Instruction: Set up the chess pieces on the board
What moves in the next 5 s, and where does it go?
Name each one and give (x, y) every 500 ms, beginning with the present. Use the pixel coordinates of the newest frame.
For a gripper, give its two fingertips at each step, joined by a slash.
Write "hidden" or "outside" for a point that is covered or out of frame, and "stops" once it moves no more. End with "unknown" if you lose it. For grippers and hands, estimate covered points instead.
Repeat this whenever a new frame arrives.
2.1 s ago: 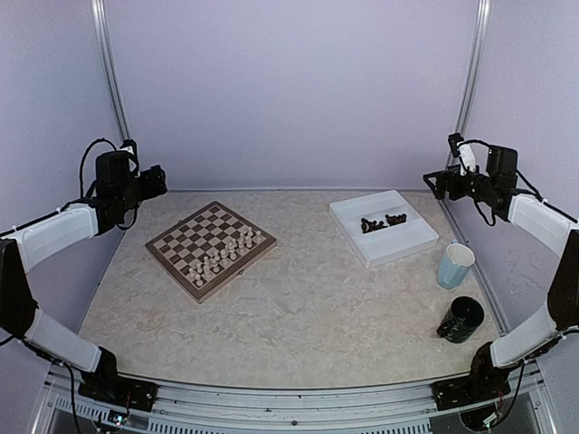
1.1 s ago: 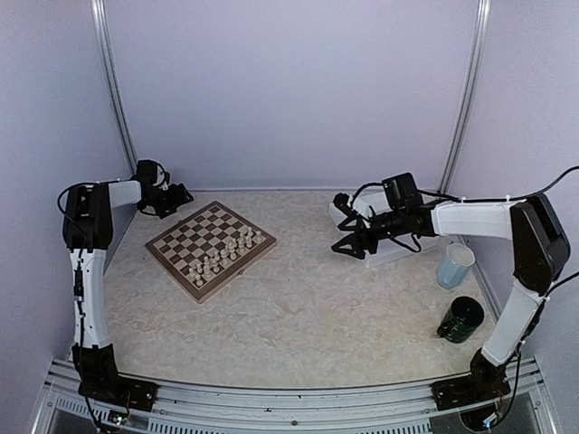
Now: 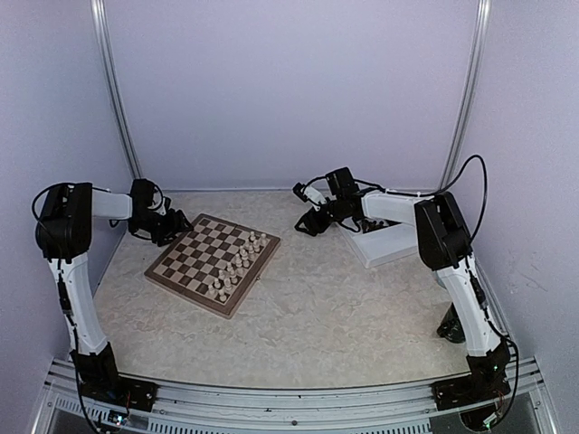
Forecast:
wooden chessboard with white pieces: (214, 263) (236, 280) (250, 292) (249, 296) (249, 296) (252, 301) (261, 319) (262, 322) (254, 320) (247, 317) (247, 317)
robot's left gripper: (178, 239)/(193, 229) (193, 264)/(211, 257) (185, 294)/(206, 287) (202, 223)/(222, 215) (225, 234)/(244, 229) (224, 254)/(242, 251) (204, 289)/(223, 285) (199, 312)/(220, 310) (188, 327)/(211, 324) (192, 262)/(216, 260) (215, 233)/(239, 233)
robot's right gripper: (296, 229)/(307, 218) (288, 235)/(299, 224) (287, 239)/(298, 229) (285, 241)/(297, 230) (319, 223)/(331, 211) (327, 326)/(322, 291) (337, 340)/(334, 304) (340, 312)/(345, 281) (323, 298)/(329, 268) (329, 268)/(340, 243) (359, 247)/(369, 235)

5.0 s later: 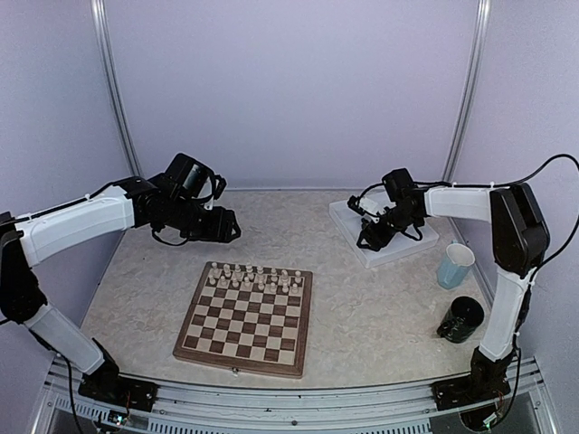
white tray with dark pieces: (384, 227) (382, 231) (375, 250) (370, 268) (370, 273) stops
dark chess pawn: hidden hidden hidden hidden hidden hidden hidden hidden (376, 258) (372, 244) (338, 259)
robot's left gripper: (215, 233)/(239, 234) (218, 232)/(242, 231) (221, 235)/(244, 235) (215, 232)/(238, 232) (202, 219)/(225, 219) (206, 217)/(229, 218) (207, 220)/(230, 221) (207, 222)/(230, 223) (208, 223)/(231, 224) (215, 222)/(237, 223) (208, 223)/(229, 223)
robot's right gripper: (358, 245)/(369, 233) (359, 264)/(364, 259) (355, 300)/(359, 293) (351, 330)/(352, 319) (360, 259)/(363, 252) (367, 261)/(372, 255) (378, 268)/(383, 262) (381, 268)/(387, 260) (380, 262)/(382, 260) (376, 240)/(377, 238) (338, 258)/(338, 255)

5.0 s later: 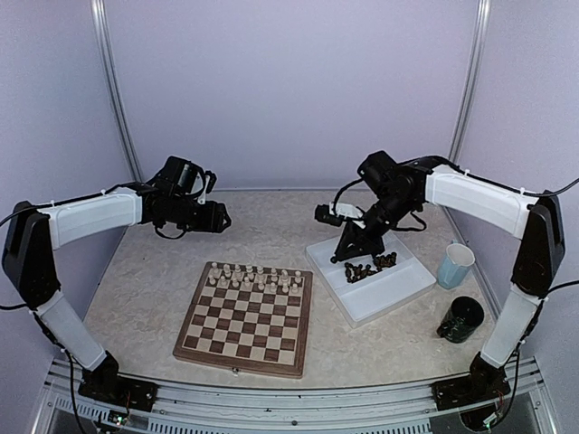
dark chess pawn: (336, 259) (304, 309) (290, 339) (287, 352) (287, 354) (286, 354) (284, 352) (285, 347) stops
robot's left gripper: (208, 223)/(229, 223) (197, 220)/(219, 219) (194, 217)/(216, 217) (194, 217)/(216, 217) (194, 218)/(216, 218) (194, 218)/(216, 218) (194, 218)/(216, 218) (195, 219)/(217, 219) (196, 219)/(218, 219) (197, 219)/(219, 219) (206, 190)/(239, 196)
robot's right gripper: (338, 258)/(338, 255) (304, 311)/(302, 308) (291, 342)/(289, 339) (290, 351)/(288, 347) (294, 364)/(284, 347) (295, 364)/(287, 348) (285, 354)/(283, 351) (288, 349)/(286, 345) (290, 344)/(288, 340) (297, 347)/(289, 330) (346, 247)/(349, 231)

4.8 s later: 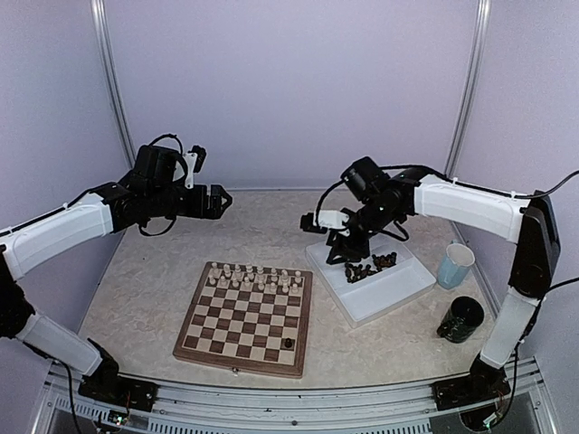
dark chess pawn: (376, 260) (376, 260) (376, 260) hidden hidden hidden (376, 260) (375, 259) (371, 256) (366, 252) (363, 252)
robot's left gripper: (199, 199)/(231, 201) (230, 159)/(266, 168) (235, 184)/(259, 190) (234, 183)/(259, 190) (231, 187)/(257, 194) (230, 187)/(256, 195) (230, 187)/(256, 195) (233, 189)/(259, 196) (294, 206)/(312, 210) (340, 238)/(353, 235) (360, 251)/(368, 248)
robot's right gripper: (329, 263)/(329, 245) (382, 244)/(388, 234) (381, 260)/(385, 255) (366, 263)/(370, 259) (375, 269)/(378, 265) (381, 261)/(385, 256) (380, 272)/(387, 265) (376, 268)/(379, 265) (370, 267)/(372, 264) (367, 259)/(369, 255) (367, 259)/(368, 255)

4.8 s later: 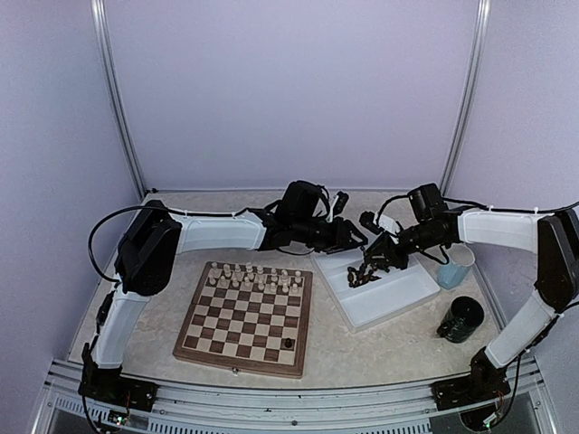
dark chess pawn: (364, 250) (361, 256) (354, 252) (320, 246) hidden hidden hidden hidden hidden hidden (272, 341)
dark chess pawn: (385, 268) hidden (387, 285) (413, 290) stops
robot's left gripper: (357, 246)/(367, 243) (364, 252)/(365, 252) (353, 249)/(354, 248) (318, 241)/(320, 241) (277, 294)/(279, 296) (272, 323)/(274, 325) (272, 335)/(274, 337) (275, 337)/(277, 340) (273, 336)/(277, 342) (270, 333)/(277, 343) (282, 287)/(293, 303)
robot's right gripper: (367, 258)/(368, 254) (367, 260)/(368, 255) (371, 274)/(373, 267) (372, 273)/(376, 263) (372, 271)/(377, 260) (372, 271)/(377, 260) (372, 271)/(377, 260) (373, 272)/(377, 260) (373, 272)/(377, 261) (372, 271)/(376, 260) (399, 267)/(402, 256)

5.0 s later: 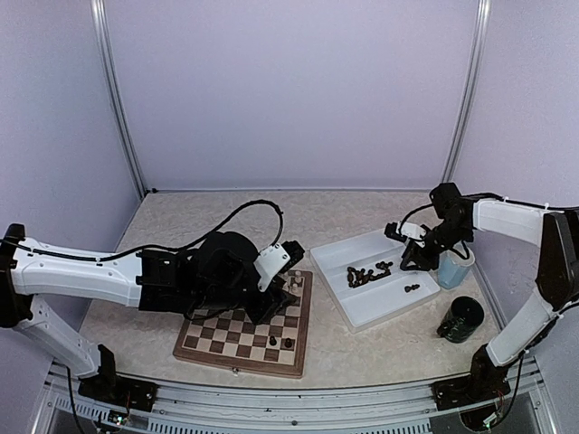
dark chess pawn: (412, 288) (412, 288) (408, 285) (401, 280) (354, 260) (337, 261) (337, 262) (335, 261) (333, 260) (331, 259) (324, 250)
robot's left gripper: (283, 285)/(295, 300) (299, 284)/(310, 299) (298, 281)/(310, 295) (306, 271)/(318, 281) (323, 263)/(332, 267) (331, 268)/(338, 271) (332, 268)/(337, 269) (335, 261)/(338, 263) (331, 259)/(334, 260) (328, 258)/(332, 259) (320, 253)/(323, 254)
robot's right gripper: (402, 269)/(404, 258) (415, 290)/(415, 277) (415, 296)/(415, 286) (404, 284)/(404, 279) (353, 254)/(353, 249) (342, 266)/(341, 262) (342, 268)/(341, 264) (339, 273)/(338, 268) (336, 270)/(335, 266) (333, 267)/(333, 262) (338, 240)/(340, 225)

